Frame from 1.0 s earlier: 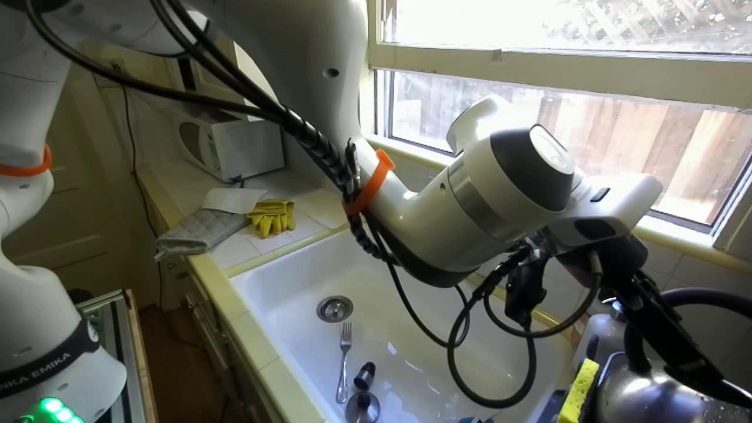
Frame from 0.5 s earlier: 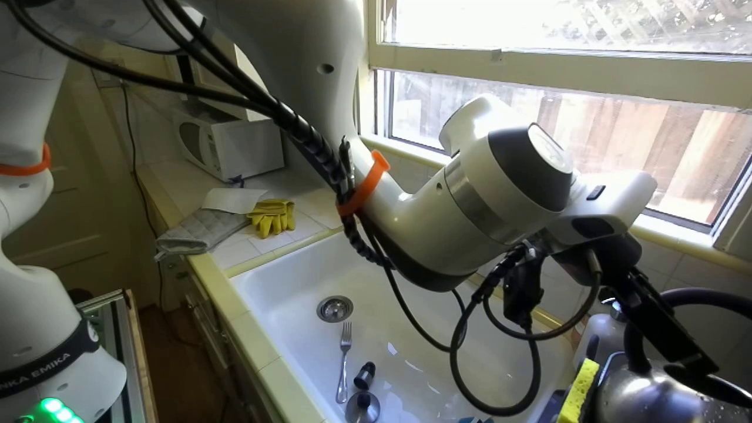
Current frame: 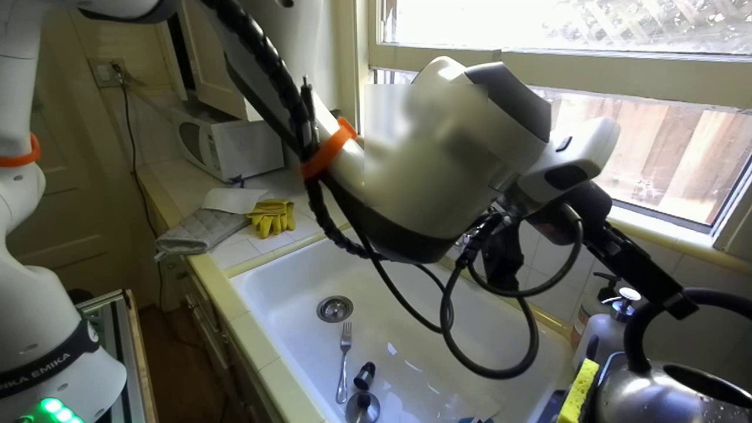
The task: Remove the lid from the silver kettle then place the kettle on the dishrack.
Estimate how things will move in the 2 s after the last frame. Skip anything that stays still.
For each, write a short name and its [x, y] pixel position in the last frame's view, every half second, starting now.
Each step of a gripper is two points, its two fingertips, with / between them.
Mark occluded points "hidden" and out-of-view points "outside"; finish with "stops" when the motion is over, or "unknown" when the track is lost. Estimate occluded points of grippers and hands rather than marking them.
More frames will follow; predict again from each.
gripper: [690, 312]/[640, 272] [587, 270]/[555, 241] [491, 270]/[474, 244] [436, 261]/[420, 242] [413, 246]/[389, 232]

